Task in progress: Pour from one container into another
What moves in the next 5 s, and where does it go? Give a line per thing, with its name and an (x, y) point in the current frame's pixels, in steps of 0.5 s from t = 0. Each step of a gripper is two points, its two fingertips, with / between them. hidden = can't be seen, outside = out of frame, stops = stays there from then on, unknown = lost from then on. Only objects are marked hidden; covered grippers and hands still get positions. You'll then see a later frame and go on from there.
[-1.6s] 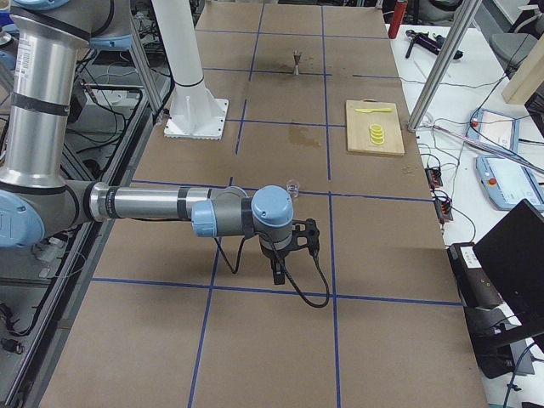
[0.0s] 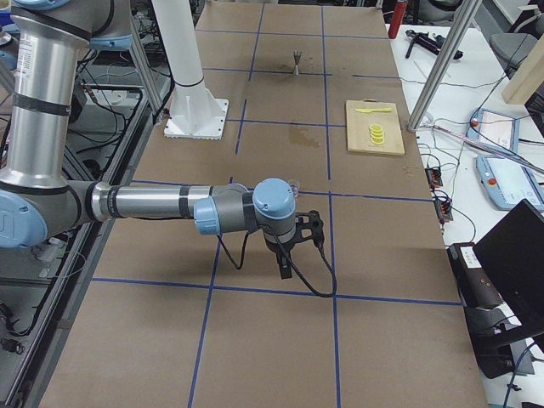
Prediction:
robot's left gripper: outside/(315, 5) (317, 20)/(311, 24) (305, 44)/(302, 50) (290, 51)/(288, 58) (282, 49)/(281, 56) (279, 50)/(278, 58) (279, 54)/(278, 62) (279, 56)/(277, 65) (281, 58)/(280, 67) (287, 57)/(287, 66) (291, 59)/(291, 69)
robot's right gripper: (282, 243)/(287, 272) (287, 243)/(294, 272) (290, 242)/(298, 270) (293, 240)/(301, 268) (294, 238)/(302, 266) (295, 233)/(303, 261) (297, 231)/(306, 259) stops

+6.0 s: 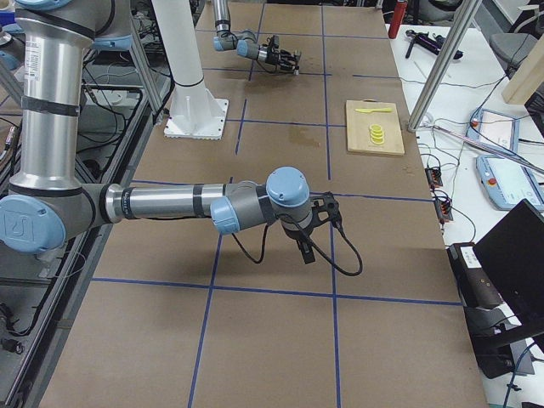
robot's left gripper: (297, 64)/(298, 72) (300, 67)/(300, 69) (301, 65)/(301, 67) (302, 67)/(301, 69) (302, 71)/(301, 73) (305, 68)/(304, 71) (307, 70)/(306, 72) stops
robot's right gripper: (299, 229)/(309, 257) (300, 230)/(309, 258) (303, 227)/(313, 254) (312, 206)/(319, 233) (307, 183)/(311, 207) (294, 174)/(297, 196) (282, 169)/(285, 188) (282, 171)/(284, 189) (285, 175)/(286, 193) (288, 179)/(289, 197) (294, 182)/(294, 200)

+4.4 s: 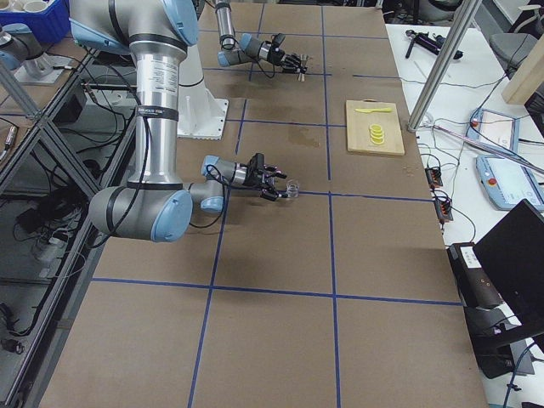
small clear glass cup: (292, 189) (292, 189) (294, 186) (298, 179) (302, 170) (302, 139) (300, 115) (296, 108) (291, 102) (287, 96) (286, 93)
metal jigger: (302, 68) (302, 68) (301, 69) (300, 71) (298, 74) (288, 89) (281, 100) (281, 103) (281, 105) stops
robot's left gripper: (306, 73)/(305, 76) (307, 73)/(305, 76) (307, 73)/(305, 75) (306, 73)/(305, 75) (303, 81)/(301, 83) (291, 101)/(287, 103) (286, 113)/(282, 115) stops
robot's right gripper: (287, 178)/(288, 196) (293, 182)/(293, 200) (295, 183)/(295, 200) (298, 187)/(298, 197) (306, 169)/(307, 179) (308, 133)/(311, 141) (304, 113)/(307, 121) (298, 103)/(301, 109) (292, 99)/(296, 103) (289, 98)/(293, 101) (287, 98)/(291, 99)

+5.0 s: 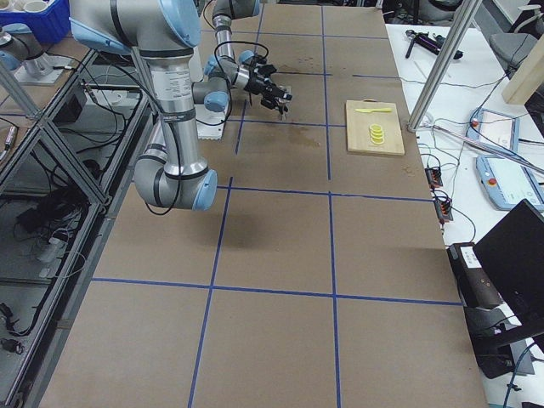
small clear glass cup: (286, 94) (286, 93) (286, 92) (286, 91) (286, 91) (286, 90) (286, 89) (286, 88) (286, 86) (287, 84) (288, 83)
robot's right gripper: (287, 98)/(291, 99) (287, 101)/(291, 100) (286, 100)/(291, 97) (286, 102)/(291, 98) (285, 99)/(290, 94) (285, 98)/(291, 92) (285, 98)/(291, 91) (285, 98)/(291, 91) (286, 96)/(291, 89) stops

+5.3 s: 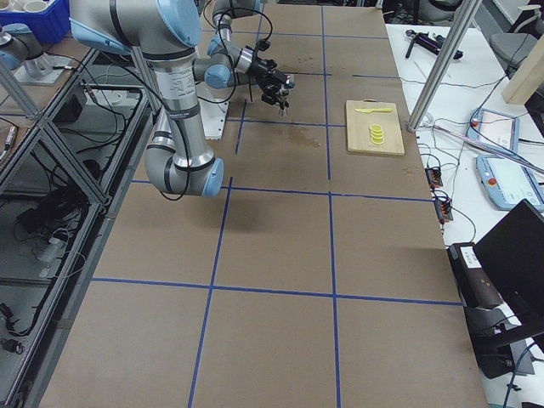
small clear glass cup: (289, 82) (290, 93) (290, 113) (290, 134) (291, 150) stops
metal jigger: (283, 103) (290, 83) (295, 66) (298, 51) (299, 42) (291, 49) (288, 52) (286, 54) stops
robot's left gripper: (287, 110)/(283, 112) (296, 93)/(293, 95) (303, 74)/(300, 77) (301, 59)/(299, 61) (303, 47)/(302, 49) (294, 56)/(293, 58) (292, 58)/(290, 60) (290, 60)/(288, 62) (289, 61)/(288, 63) (289, 60)/(287, 63) (287, 58)/(283, 64)
robot's right gripper: (290, 89)/(294, 87) (292, 95)/(294, 99) (292, 124)/(293, 132) (295, 147)/(296, 155) (296, 150)/(297, 159) (296, 150)/(297, 159) (296, 150)/(297, 159) (296, 149)/(297, 158) stops

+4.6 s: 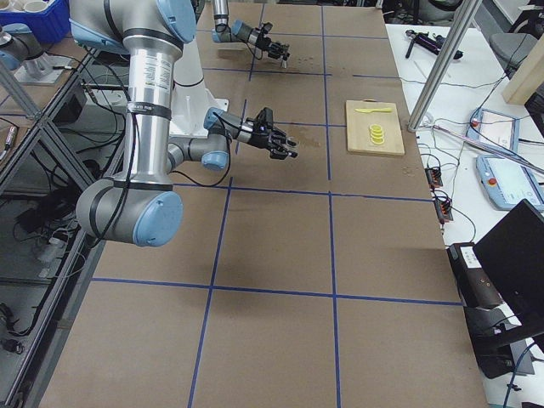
small clear glass cup: (291, 147) (291, 145) (291, 143) (291, 145) (291, 148) (293, 153) (294, 171) (292, 186) (290, 192) (286, 192) (283, 193)
robot's left gripper: (289, 60)/(287, 63) (287, 58)/(282, 64) (278, 54)/(270, 60) (275, 45)/(266, 51) (307, 35)/(298, 45) (339, 19)/(331, 29) (330, 15)/(327, 20) (322, 15)/(317, 21) stops
robot's right gripper: (296, 147)/(297, 156) (296, 145)/(297, 154) (296, 142)/(297, 151) (296, 145)/(297, 154) (296, 149)/(297, 158) (299, 151)/(299, 160) (299, 166)/(300, 176) (298, 186)/(299, 197) (293, 189)/(294, 199) (288, 187)/(289, 196) (286, 188)/(288, 200)

